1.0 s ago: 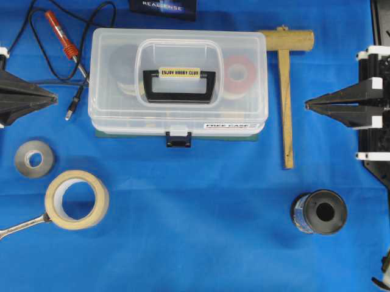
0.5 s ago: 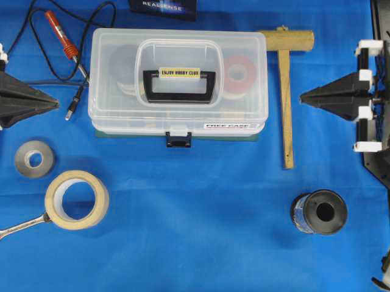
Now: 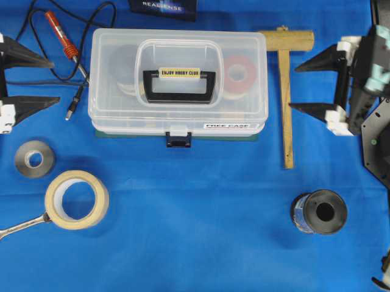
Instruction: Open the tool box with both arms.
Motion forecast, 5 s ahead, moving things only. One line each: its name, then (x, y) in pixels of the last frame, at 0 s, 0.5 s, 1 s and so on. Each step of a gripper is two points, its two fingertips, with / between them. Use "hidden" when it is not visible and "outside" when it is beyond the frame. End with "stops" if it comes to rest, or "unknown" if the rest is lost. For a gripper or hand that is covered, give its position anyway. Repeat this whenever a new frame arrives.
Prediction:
clear tool box lid with black handle: (178, 76) (178, 76) (178, 76) (179, 71) (180, 63) (179, 50) (180, 29) (181, 14) (181, 11) stops
robot's left gripper: (53, 62)/(61, 105) (75, 66)/(84, 107) (85, 65)/(95, 105) (81, 56)/(91, 98) (77, 40)/(89, 83) (70, 18)/(86, 61) outside/(87, 34) outside/(92, 6) outside outside outside
robot's right gripper: (289, 107)/(299, 66) (271, 106)/(281, 67) (262, 103)/(273, 65) (263, 97)/(275, 58) (269, 88)/(281, 46) (269, 74)/(284, 32) (272, 46)/(291, 5) (271, 19)/outside outside outside outside

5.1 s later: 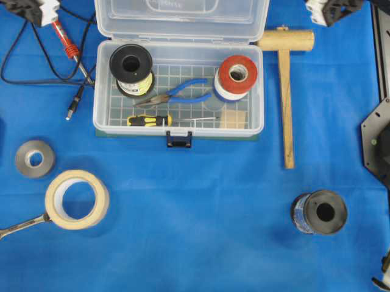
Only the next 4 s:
robot's left gripper: outside outside (51, 15)/(69, 59) (69, 72)/(71, 120) (54, 80)/(54, 128) (52, 91)/(51, 136) stops
robot's right gripper: outside outside (274, 69)/(289, 26) (267, 122)/(271, 75) (300, 123)/(304, 76) (309, 132)/(314, 89) stops

